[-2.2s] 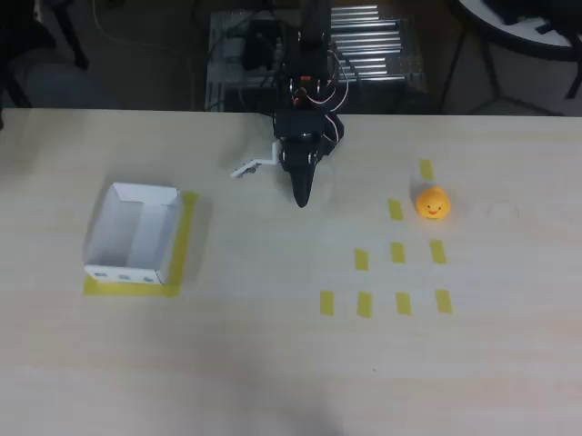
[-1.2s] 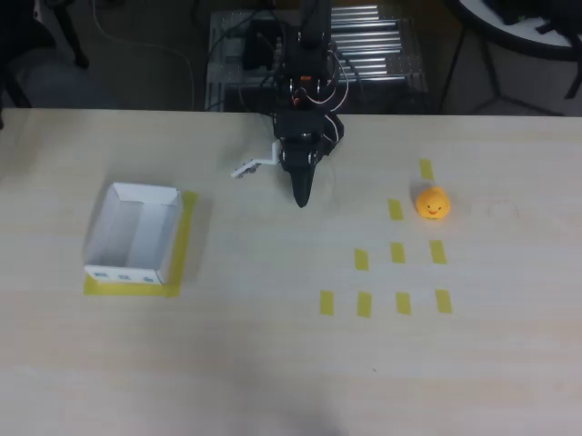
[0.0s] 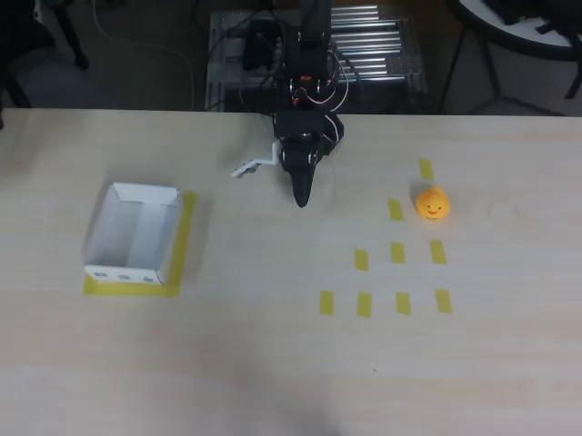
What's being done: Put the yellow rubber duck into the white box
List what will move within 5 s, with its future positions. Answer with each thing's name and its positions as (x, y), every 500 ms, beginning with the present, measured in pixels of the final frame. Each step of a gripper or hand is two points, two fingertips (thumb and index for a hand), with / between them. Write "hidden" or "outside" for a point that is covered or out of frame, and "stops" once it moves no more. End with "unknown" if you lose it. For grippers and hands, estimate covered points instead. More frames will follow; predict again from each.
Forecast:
human hand: outside outside outside outside outside outside (7, 165)/(20, 165) (19, 169)/(40, 169) (27, 173)/(50, 173) (33, 178)/(58, 178) (38, 183)/(65, 184)
gripper: (304, 208)/(304, 208) (304, 208)/(304, 208) (304, 208)/(304, 208) (304, 208)/(304, 208) (307, 204)/(307, 204) (349, 203)/(358, 212) (394, 192)/(439, 211) (411, 195)/(457, 211) (418, 193)/(465, 206) (415, 195)/(464, 210) (416, 198)/(465, 213)

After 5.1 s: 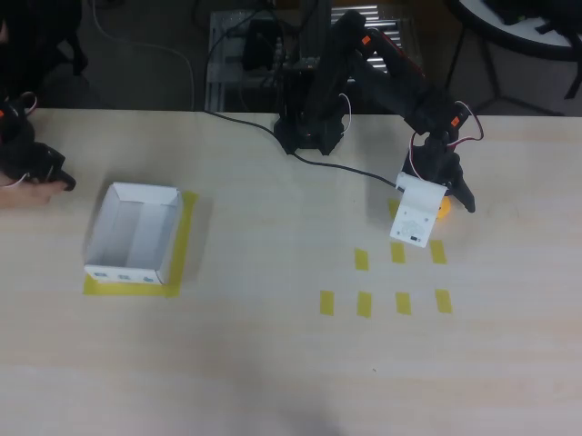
yellow rubber duck: (433, 203) hidden hidden (307, 163) (160, 171) (122, 195) (128, 220) (131, 233) stops
human hand: (39, 184)/(66, 185) (25, 178)/(48, 183) (12, 172)/(29, 180) outside outside outside outside outside outside outside outside
gripper: (416, 199)/(464, 214) (418, 204)/(462, 219) (429, 210)/(444, 215) (400, 205)/(407, 207) (137, 180)/(129, 179) (122, 201)/(115, 203) (130, 217)/(113, 227) (145, 224)/(141, 228) (275, 173)/(275, 173) (304, 209)/(304, 209) (304, 208)/(304, 208)

